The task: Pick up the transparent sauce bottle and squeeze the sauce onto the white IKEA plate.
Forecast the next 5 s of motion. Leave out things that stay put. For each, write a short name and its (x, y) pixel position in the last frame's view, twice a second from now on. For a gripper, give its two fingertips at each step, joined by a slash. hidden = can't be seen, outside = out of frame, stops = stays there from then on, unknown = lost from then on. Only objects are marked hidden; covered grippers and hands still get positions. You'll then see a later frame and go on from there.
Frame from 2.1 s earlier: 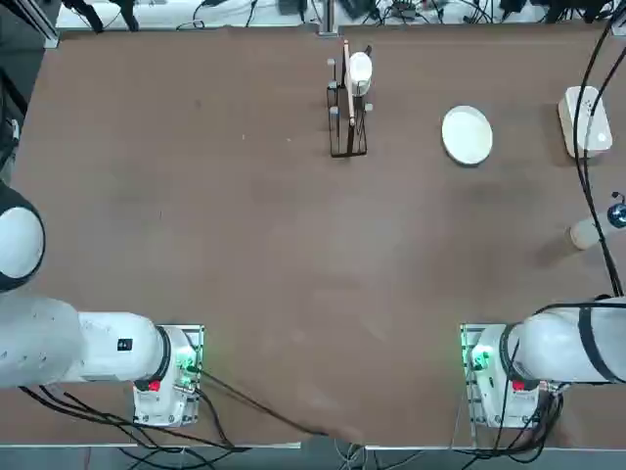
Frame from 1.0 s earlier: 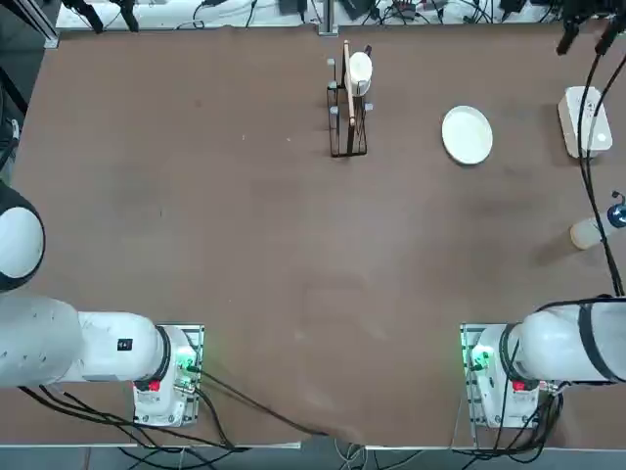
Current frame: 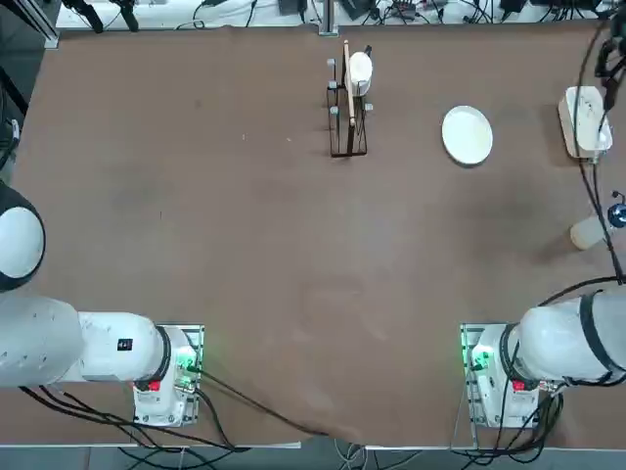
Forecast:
right gripper: (607, 109)/(624, 112) (579, 144)/(607, 152) (573, 179)/(584, 195) (582, 195)/(581, 215) (594, 197)/(588, 219) (606, 200)/(595, 223) (608, 206)/(597, 230) (607, 211)/(597, 235) (605, 215)/(594, 240) (603, 219)/(592, 242) (603, 221)/(592, 241)

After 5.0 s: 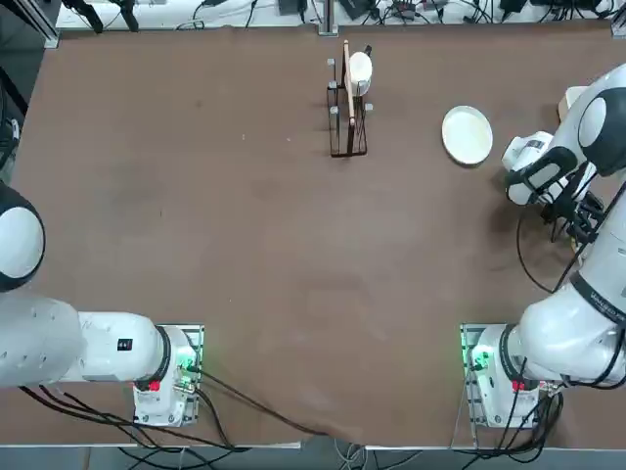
transparent sauce bottle: (597, 229) (597, 221) (573, 181) (550, 140) (508, 116) (467, 104) (450, 108) (443, 126) (445, 134) (442, 134) (438, 131)
right gripper: (603, 221)/(592, 241) (604, 211)/(596, 231) (582, 170)/(579, 189) (561, 128)/(562, 147) (517, 103)/(519, 123) (471, 96)/(469, 117) (454, 100)/(456, 121) (447, 112)/(455, 132) (445, 120)/(455, 141) (441, 120)/(451, 141) (436, 117)/(446, 140)

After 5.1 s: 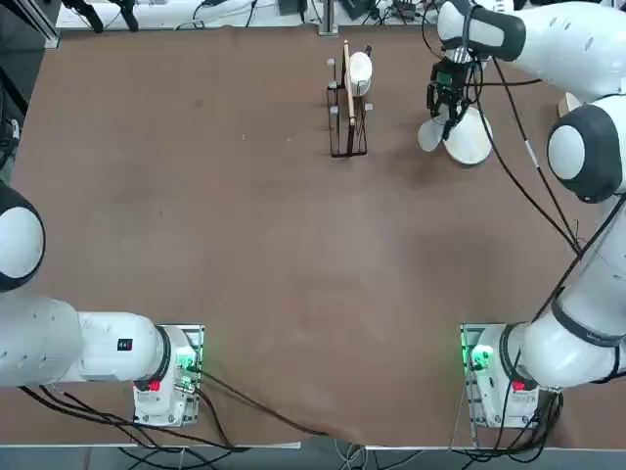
transparent sauce bottle: (437, 130) (442, 128) (449, 126) (463, 124) (469, 127) (477, 133) (473, 137) (469, 140) (465, 141) (457, 135) (450, 128)
right gripper: (434, 117)/(445, 139) (438, 115)/(449, 138) (444, 113)/(456, 137) (458, 113)/(468, 136) (467, 115)/(479, 134) (472, 120)/(488, 134) (467, 125)/(484, 138) (462, 129)/(480, 142) (457, 130)/(474, 144) (450, 123)/(467, 138) (443, 117)/(459, 133)

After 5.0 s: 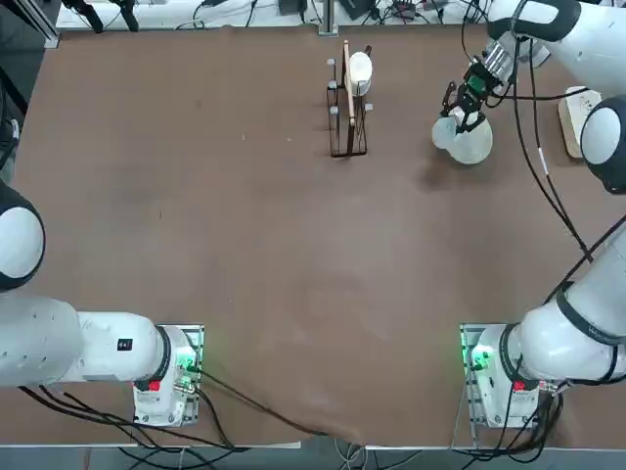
transparent sauce bottle: (450, 128) (459, 125) (468, 122) (473, 120) (465, 123) (458, 121) (456, 123) (451, 125) (447, 126) (449, 124) hidden
right gripper: (443, 117)/(459, 133) (453, 114)/(468, 131) (464, 111)/(477, 129) (470, 109)/(482, 128) (462, 111)/(475, 129) (456, 109)/(467, 128) (456, 112)/(464, 135) (452, 113)/(460, 136) (450, 112)/(458, 134) (459, 109)/(466, 130) (484, 106)/(489, 126)

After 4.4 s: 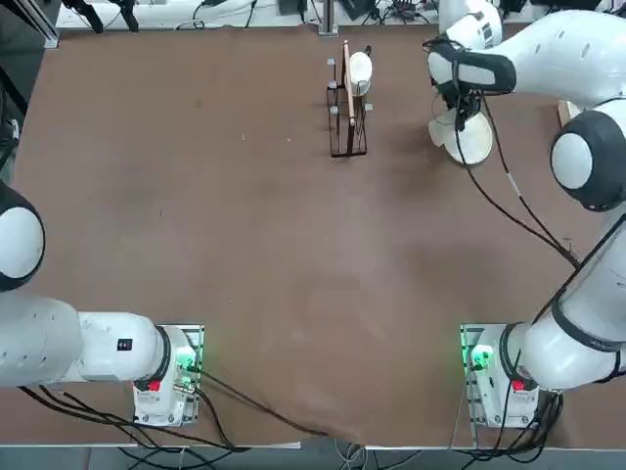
transparent sauce bottle: (449, 124) hidden hidden hidden hidden (589, 212) (589, 216) stops
right gripper: (453, 110)/(460, 131) (478, 106)/(483, 127) (503, 103)/(507, 123) (529, 111)/(530, 130) (557, 149)/(555, 169) (585, 188)/(580, 208) (593, 201)/(586, 221) (591, 203)/(584, 224) (589, 204)/(581, 225) stops

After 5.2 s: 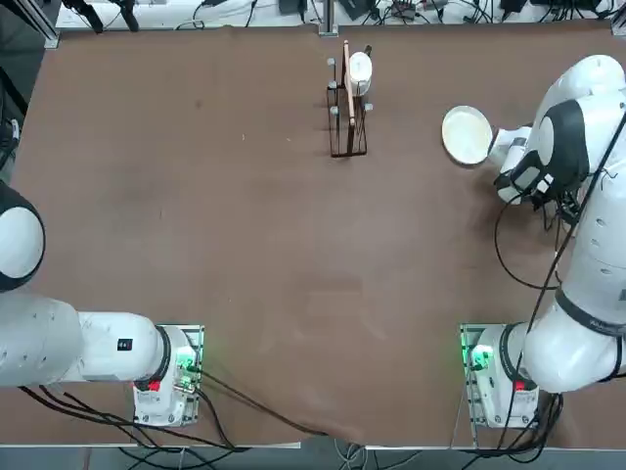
right gripper: (587, 203)/(576, 227) (588, 201)/(575, 227) (584, 199)/(572, 223) (567, 183)/(560, 205) (546, 157)/(544, 178) (525, 131)/(528, 151) (506, 108)/(517, 127) (496, 96)/(517, 109) (515, 63)/(544, 75) (535, 30)/(571, 41) (534, 37)/(570, 39)

